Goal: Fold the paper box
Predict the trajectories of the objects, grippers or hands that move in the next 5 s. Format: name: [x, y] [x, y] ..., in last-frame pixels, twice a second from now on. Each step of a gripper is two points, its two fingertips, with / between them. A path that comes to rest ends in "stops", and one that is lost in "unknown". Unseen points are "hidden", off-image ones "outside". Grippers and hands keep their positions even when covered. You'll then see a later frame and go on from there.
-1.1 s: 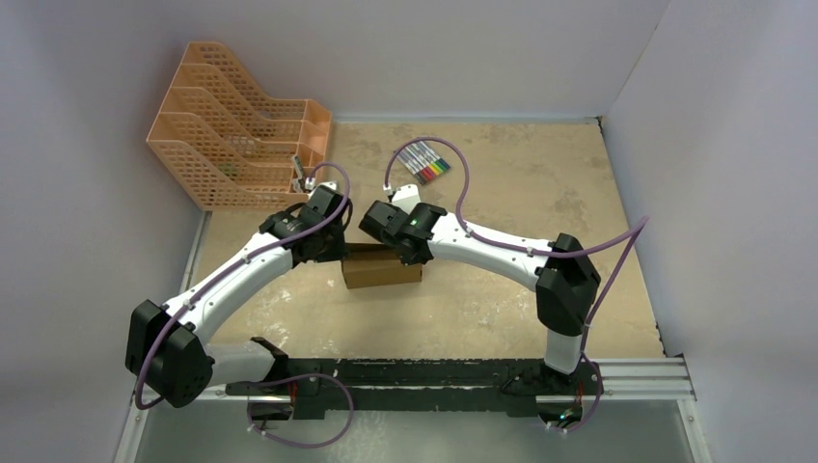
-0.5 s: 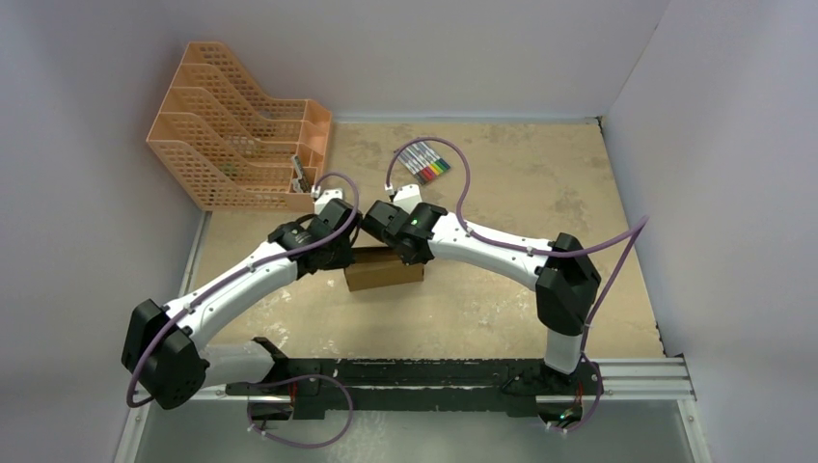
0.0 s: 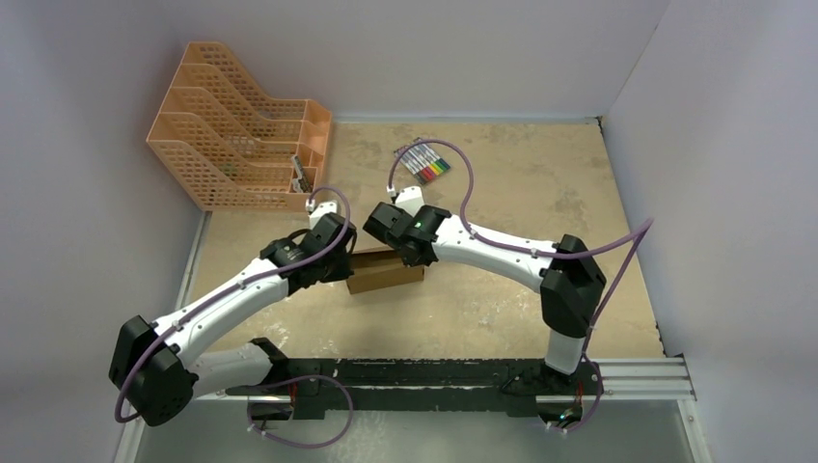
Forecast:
brown cardboard box: [385, 270] [382, 270] [382, 269] [382, 270] [382, 271] [381, 265] [385, 260] [390, 261] [394, 275] [399, 290] [405, 289]
robot's left gripper: [341, 270]/[346, 269] [318, 259]/[351, 247] [322, 258]/[345, 245] [333, 269]/[342, 263] [339, 280]/[345, 275] [342, 269]/[346, 266] [343, 257]/[347, 254] [350, 261]/[355, 257] [349, 263]/[354, 260] [324, 269]/[343, 257] [282, 266]/[317, 244]
robot's right gripper: [423, 253]/[423, 253] [412, 244]/[439, 240] [414, 232]/[433, 234] [416, 247]/[429, 249] [416, 257]/[425, 257] [415, 259]/[419, 259] [417, 258]/[422, 257] [402, 243]/[426, 231] [389, 261]/[404, 241] [384, 300]/[394, 281] [413, 273]/[433, 254]

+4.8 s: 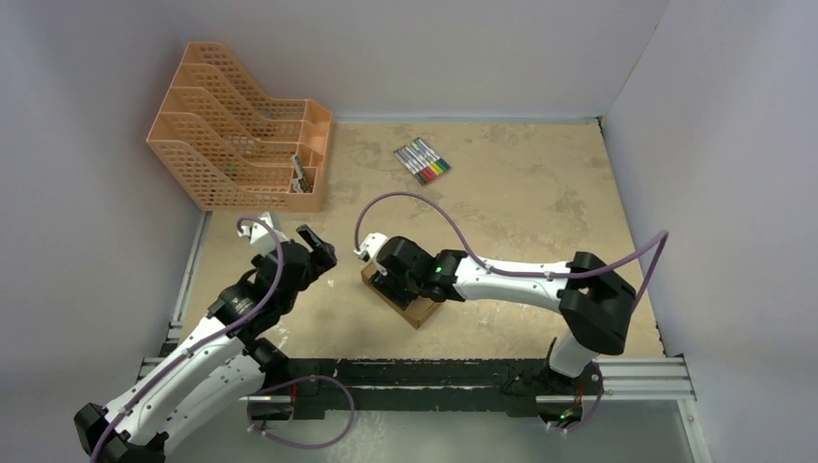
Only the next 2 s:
robot's left gripper: [300, 265]/[330, 246] [267, 260]/[303, 236] [223, 249]/[261, 221] [165, 277]/[202, 242] [166, 278]/[203, 241]
robot's right gripper: [395, 293]/[408, 274] [443, 235]/[477, 220] [547, 205]/[588, 219] [586, 226]/[630, 245] [586, 234]/[630, 252]

